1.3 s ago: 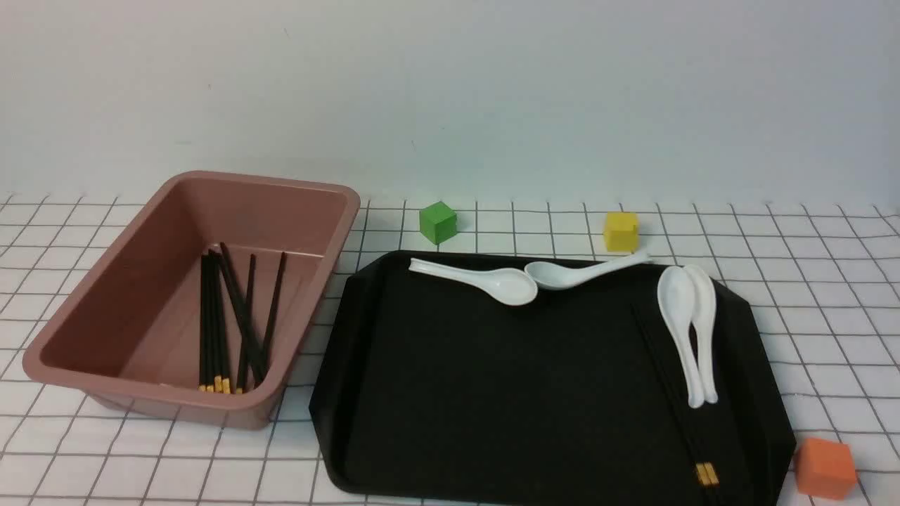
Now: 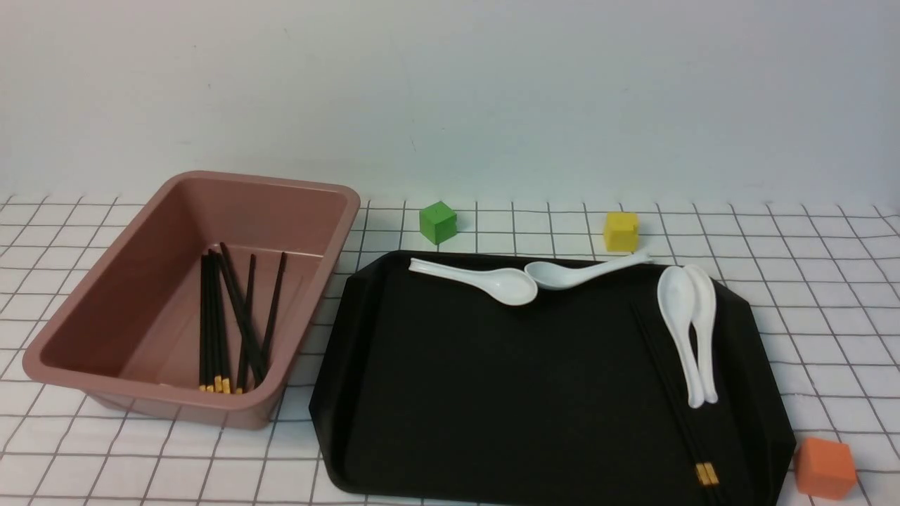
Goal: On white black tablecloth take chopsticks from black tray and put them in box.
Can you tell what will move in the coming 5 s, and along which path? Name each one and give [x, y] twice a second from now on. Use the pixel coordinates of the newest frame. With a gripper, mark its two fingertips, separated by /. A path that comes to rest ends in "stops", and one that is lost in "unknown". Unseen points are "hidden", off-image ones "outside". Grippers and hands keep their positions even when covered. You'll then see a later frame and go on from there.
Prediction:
black chopstick with gold band: [669, 396] [669, 396] [669, 396] [669, 396] [669, 396] [667, 396] [650, 344] [402, 231] [207, 318] [182, 313] [172, 311]
black chopstick with gold band: [676, 396] [676, 396] [676, 396] [676, 396] [676, 396] [674, 396] [656, 343] [408, 230] [222, 315] [206, 317] [200, 318]
robot's right gripper: outside outside outside outside [698, 463]/[736, 461] [684, 474]/[716, 468] [708, 462]/[726, 459] [418, 267]/[436, 267] [214, 302]/[248, 295] [419, 5]/[419, 5] outside

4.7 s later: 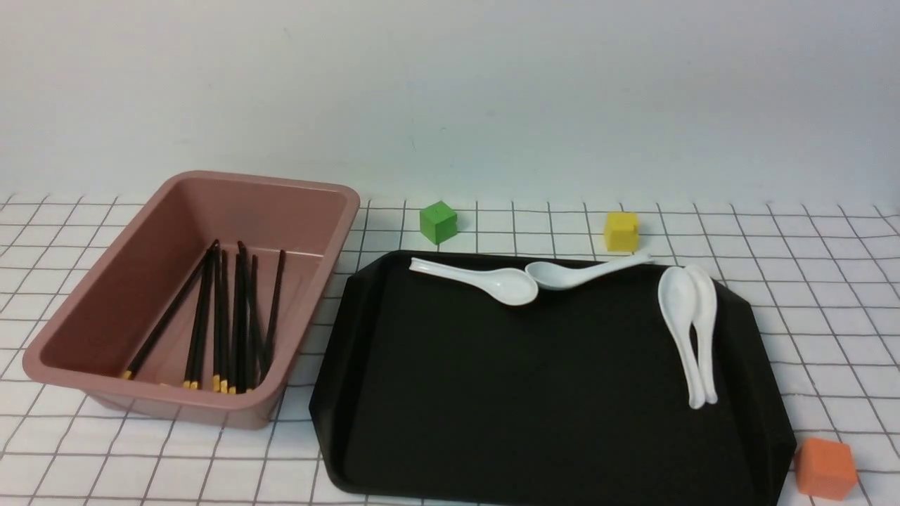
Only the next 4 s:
robot's right gripper: outside [883, 289]/[884, 288] [804, 379]/[806, 377] [798, 376]/[801, 373] [895, 469]/outside outside stops

